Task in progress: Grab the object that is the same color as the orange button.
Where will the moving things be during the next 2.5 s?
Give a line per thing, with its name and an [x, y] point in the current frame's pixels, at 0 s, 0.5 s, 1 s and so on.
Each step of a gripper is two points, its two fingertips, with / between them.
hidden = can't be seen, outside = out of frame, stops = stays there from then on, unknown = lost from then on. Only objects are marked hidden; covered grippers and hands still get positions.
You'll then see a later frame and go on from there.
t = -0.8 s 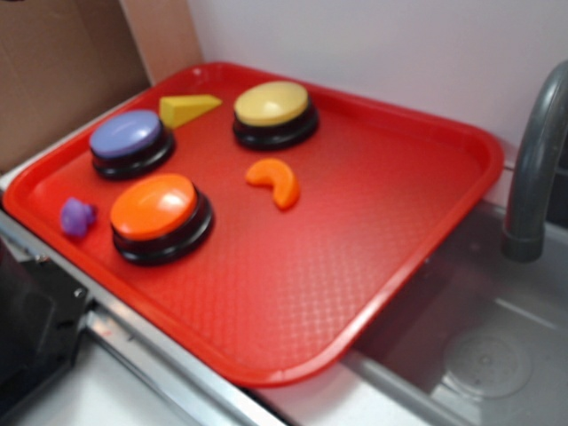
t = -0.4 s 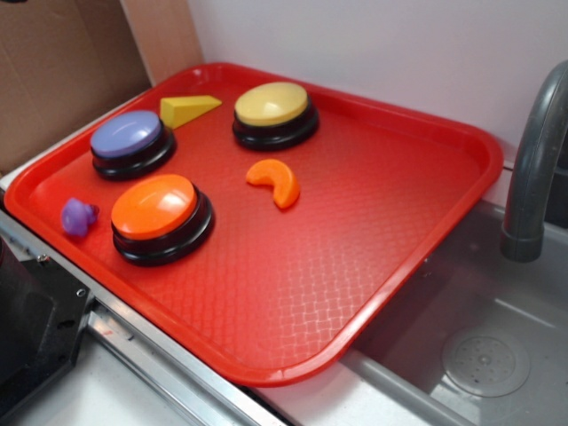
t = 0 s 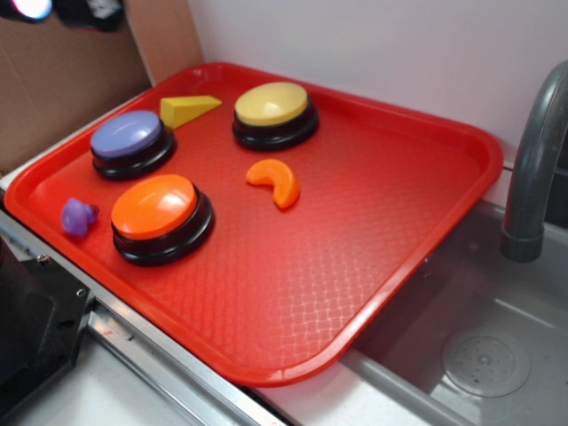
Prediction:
orange toy fruit slice: [276, 180] [276, 180] [274, 180] [270, 181] [266, 181] [263, 181]
black robot gripper: [28, 12]/[83, 20] [145, 87]/[217, 86] [218, 139]/[296, 133] [226, 155]/[293, 150] [235, 171]/[291, 168] [241, 184]/[288, 182]

